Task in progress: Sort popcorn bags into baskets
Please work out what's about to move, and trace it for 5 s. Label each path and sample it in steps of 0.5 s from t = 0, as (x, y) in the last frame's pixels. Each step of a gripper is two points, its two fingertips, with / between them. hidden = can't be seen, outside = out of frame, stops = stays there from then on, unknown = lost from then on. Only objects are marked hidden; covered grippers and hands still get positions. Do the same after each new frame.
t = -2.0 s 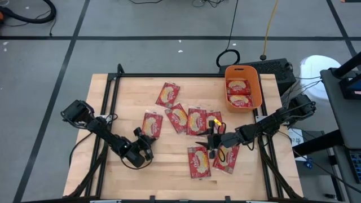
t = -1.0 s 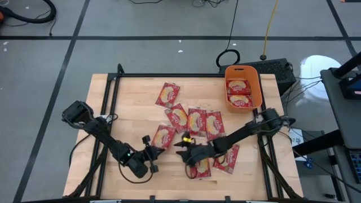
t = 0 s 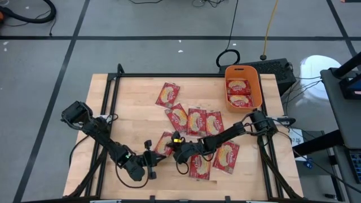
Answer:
red popcorn bag: (165, 144) (168, 144) (171, 144) (187, 122) (206, 87) (218, 83) (231, 79) (236, 79) (239, 81) (239, 83) (239, 84)
robot's left gripper: (166, 157)/(166, 157) (165, 148)/(167, 156) (158, 137)/(163, 144) (156, 128)/(160, 133) (158, 121)/(162, 126) (159, 118)/(163, 123) (159, 117)/(163, 121) (160, 117)/(165, 122) stops
robot's right gripper: (167, 147)/(166, 145) (168, 148)/(168, 147) (175, 143)/(174, 143) (189, 122)/(189, 121) (209, 89)/(209, 89) (221, 79)/(221, 78) (231, 77)/(231, 77) (240, 77)/(240, 76) (240, 78)/(240, 77) stops

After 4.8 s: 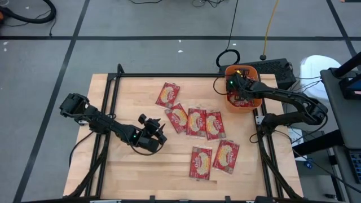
robot's right gripper: (239, 79)/(239, 79) (239, 82)/(240, 78) (240, 83)/(241, 78) (242, 79)/(242, 77) (242, 76)/(242, 76) (238, 77)/(238, 77) (237, 92)/(238, 88) (238, 91)/(240, 86) (239, 87)/(239, 86) (240, 82)/(240, 82) (238, 88)/(238, 88)

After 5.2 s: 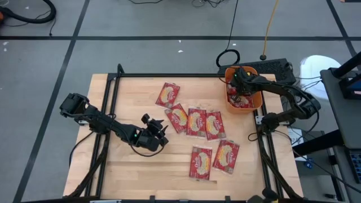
red popcorn bag: (197, 122) (197, 122) (197, 122) (197, 122) (197, 122) (197, 122) (197, 121) (197, 120) (197, 124) (198, 128) (198, 132)
robot's left gripper: (164, 120)/(168, 125) (164, 121)/(168, 126) (166, 121)/(170, 126) (179, 129)/(182, 136) (189, 133)/(191, 143) (185, 129)/(185, 136) (188, 130)/(187, 134) (190, 130)/(190, 130) (190, 135)/(190, 135) (192, 138)/(192, 138) (193, 142)/(193, 142)
robot's right gripper: (238, 88)/(238, 88) (237, 83)/(237, 83) (219, 95)/(219, 95) (209, 124)/(209, 124) (205, 136)/(205, 136) (204, 136)/(204, 136) (203, 136)/(203, 136) (203, 135)/(203, 135) (207, 132)/(207, 132) (210, 134)/(210, 129) (209, 138)/(209, 132)

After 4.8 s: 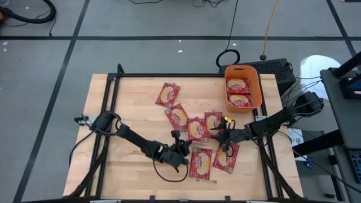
red popcorn bag: (198, 130) (199, 134) (200, 136) (200, 138) stops
robot's left gripper: (192, 141)/(192, 141) (194, 144)/(194, 144) (196, 146)/(196, 146) (196, 148)/(196, 148) (195, 147)/(196, 151) (190, 145)/(193, 150) (186, 142)/(189, 147) (184, 141)/(187, 146) (187, 137)/(191, 146) (189, 138)/(192, 147) (193, 138)/(195, 148)
robot's right gripper: (210, 136)/(209, 130) (207, 141)/(206, 135) (202, 143)/(201, 137) stops

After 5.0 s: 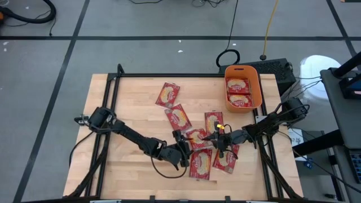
red popcorn bag: (199, 139) (199, 140) (199, 140) (200, 142) (202, 144) (205, 144) (209, 146) (210, 146) (210, 145) (206, 142) (203, 131)
robot's left gripper: (193, 138)/(195, 148) (196, 142)/(196, 146) (196, 146)/(196, 147) (196, 148)/(196, 149) (197, 150)/(197, 151) (200, 151)/(200, 151) (202, 150)/(202, 151) (203, 149)/(203, 150) (202, 145)/(203, 150) (192, 140)/(197, 150) (184, 139)/(188, 147)
robot's right gripper: (202, 141)/(202, 140) (202, 141)/(202, 140) (202, 143)/(202, 141) (202, 144)/(202, 139) (203, 144)/(202, 139) (209, 141)/(209, 136) (213, 142)/(212, 135) (211, 147)/(210, 142) (211, 144)/(211, 144) (210, 138)/(210, 138) (206, 130)/(206, 129)

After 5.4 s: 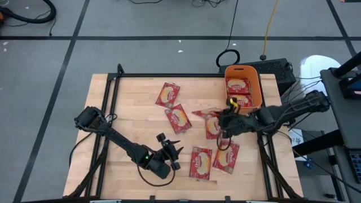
red popcorn bag: (207, 114) (220, 100) (234, 89) (239, 95) (240, 99) stops
robot's right gripper: (214, 113)/(214, 112) (227, 99)/(227, 98) (240, 90)/(240, 89) (245, 93)/(245, 92) (245, 97)/(245, 96) (245, 99)/(245, 98) (245, 97)/(245, 96) (245, 99)/(245, 98) (244, 102)/(244, 101) (245, 103)/(245, 98) (239, 104)/(241, 101)

